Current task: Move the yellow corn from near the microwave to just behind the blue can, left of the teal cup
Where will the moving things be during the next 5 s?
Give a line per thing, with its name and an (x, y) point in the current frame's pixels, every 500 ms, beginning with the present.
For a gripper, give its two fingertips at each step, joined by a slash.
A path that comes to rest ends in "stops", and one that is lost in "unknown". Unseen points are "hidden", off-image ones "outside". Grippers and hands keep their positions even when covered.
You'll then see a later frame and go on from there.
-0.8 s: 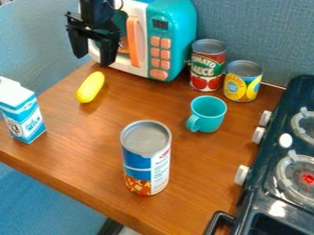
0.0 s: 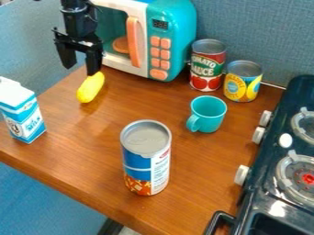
yellow corn: (91, 87) (91, 87) (92, 88) (92, 88) (97, 87) (116, 66) (134, 78) (141, 95) (141, 112) stops
black robot gripper: (69, 67)/(92, 75) (71, 77)/(94, 84) (74, 86)/(97, 93) (76, 92)/(97, 99) (81, 93)/(98, 100) (99, 71)/(114, 80) (118, 83)/(130, 92) (125, 99)/(136, 109) (125, 115)/(138, 124) (124, 120)/(142, 128) (122, 120)/(145, 128)

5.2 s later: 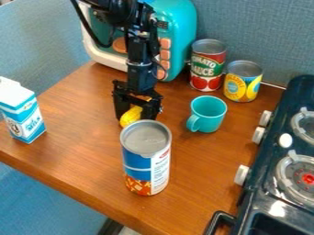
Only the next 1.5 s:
black robot gripper: (121, 119)/(146, 128) (110, 92)/(133, 101) (89, 63)/(111, 73) (108, 76)/(128, 94)

